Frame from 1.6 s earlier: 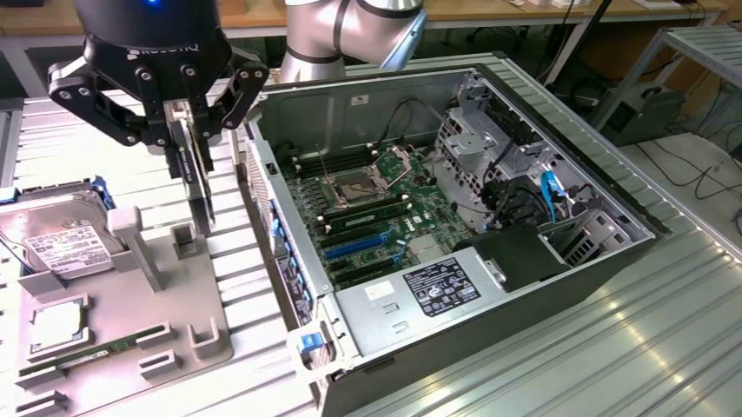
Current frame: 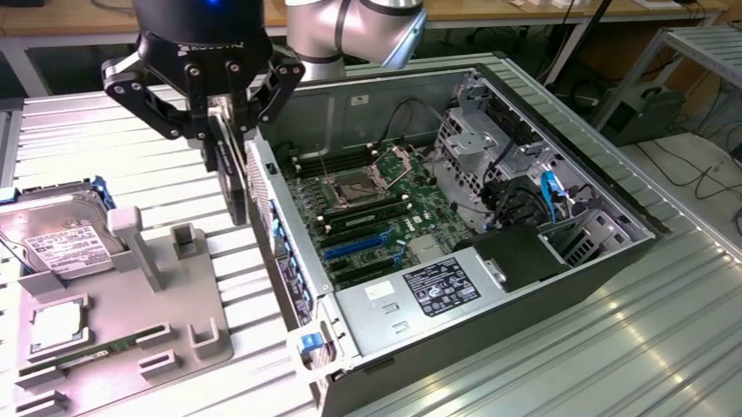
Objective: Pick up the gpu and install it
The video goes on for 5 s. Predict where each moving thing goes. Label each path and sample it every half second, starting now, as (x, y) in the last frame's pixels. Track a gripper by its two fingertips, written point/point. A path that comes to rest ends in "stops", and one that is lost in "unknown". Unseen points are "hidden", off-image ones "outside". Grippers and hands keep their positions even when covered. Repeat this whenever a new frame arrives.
graphics card: (228, 160) (237, 158) (245, 157) (258, 155) (273, 152) (289, 149) (302, 147) (315, 144) (327, 142) (336, 139) (344, 138)
gripper: (236, 159)/(213, 164) (246, 157)/(224, 162) (253, 156)/(232, 161) (261, 155)/(240, 160) (277, 152)/(256, 157) (294, 149)/(275, 154) (305, 147)/(286, 151) (320, 144)/(302, 148) (328, 143)/(310, 147) (335, 141)/(316, 146) (345, 140)/(327, 144)

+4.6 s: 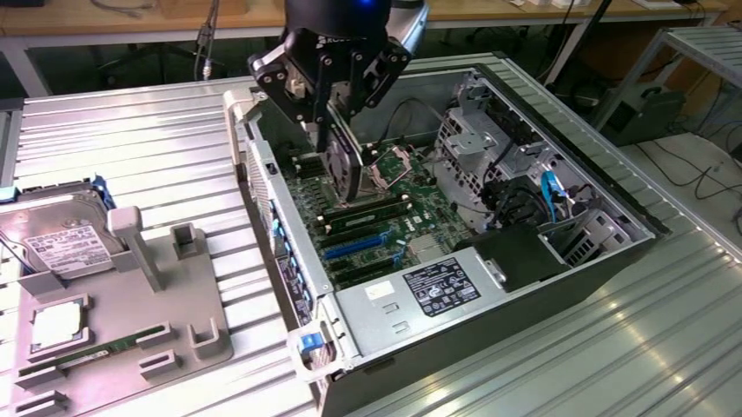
graphics card: (337, 139) (346, 138) (357, 135) (368, 133) (377, 131) (386, 129) (398, 127) (405, 125) (410, 124) (414, 123) (416, 123)
gripper: (337, 141)/(319, 145) (346, 139)/(329, 144) (358, 137)/(340, 142) (370, 135)/(353, 139) (377, 134)/(360, 138) (386, 133)/(370, 136) (396, 131)/(380, 135) (405, 129)/(389, 133) (413, 128)/(398, 132) stops

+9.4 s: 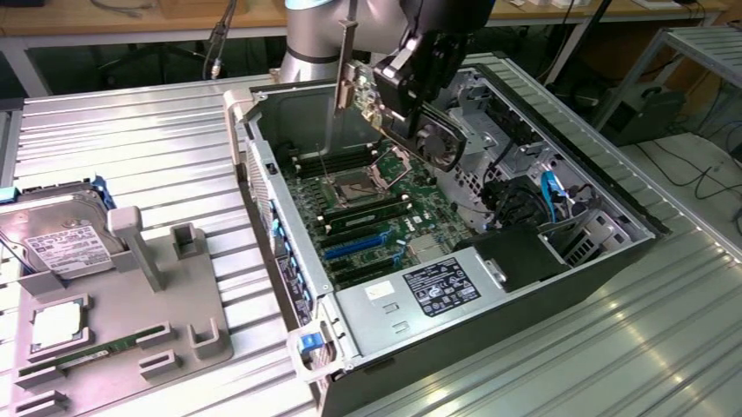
graphics card: (405, 119) (403, 119) (402, 118) (400, 118) (398, 118) (395, 117) (394, 117) stops

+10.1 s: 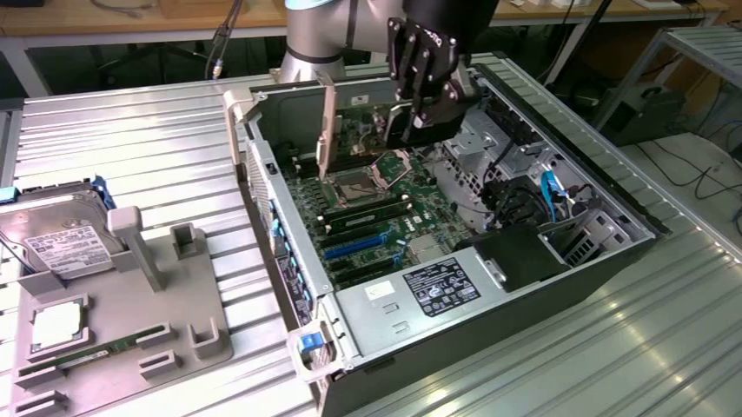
graphics card: (394, 125) (396, 126) (396, 127) (395, 130) (394, 133) (393, 135) (393, 136) (392, 137) (391, 139) (389, 143) (387, 149)
gripper: (403, 125)/(411, 137) (406, 126)/(414, 137) (405, 127)/(413, 138) (405, 129)/(413, 140) (404, 133)/(412, 144) (403, 135)/(411, 146) (403, 135)/(411, 147) (402, 136)/(409, 148) (401, 138)/(409, 149) (399, 141)/(407, 152) (396, 147)/(403, 159)

